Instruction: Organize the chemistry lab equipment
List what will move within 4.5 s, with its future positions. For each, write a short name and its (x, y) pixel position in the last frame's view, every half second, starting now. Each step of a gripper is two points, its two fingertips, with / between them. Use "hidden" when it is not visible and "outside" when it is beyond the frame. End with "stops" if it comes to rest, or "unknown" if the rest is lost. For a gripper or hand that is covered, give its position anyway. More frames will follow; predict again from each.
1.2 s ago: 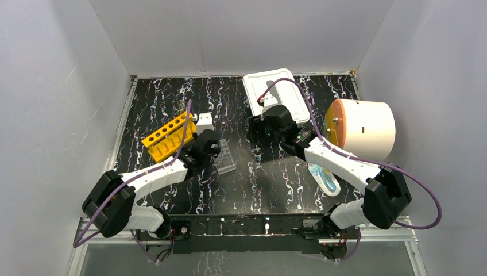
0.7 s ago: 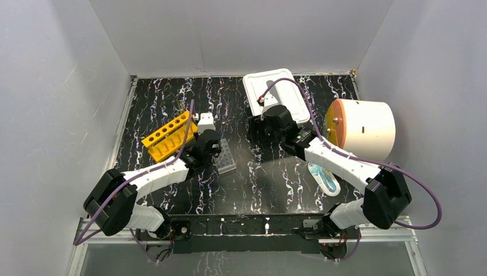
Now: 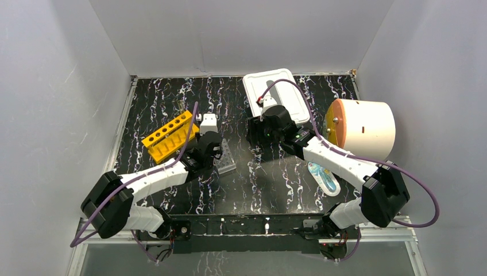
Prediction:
robot's left gripper: (211, 139)/(213, 139) (209, 141)/(211, 141) (210, 141)/(213, 140) (211, 142)/(213, 142) (210, 146)/(214, 146) (206, 145)/(215, 145) (199, 127)/(222, 125) (165, 128)/(192, 121) (117, 124)/(146, 116) (115, 126)/(145, 119)
robot's right gripper: (247, 137)/(260, 133) (247, 139)/(260, 135) (247, 140)/(259, 136) (246, 140)/(259, 136) (246, 141)/(259, 137) (246, 141)/(259, 137) (244, 140)/(257, 135) (260, 124)/(282, 119) (310, 98)/(340, 96) (313, 102)/(342, 99)

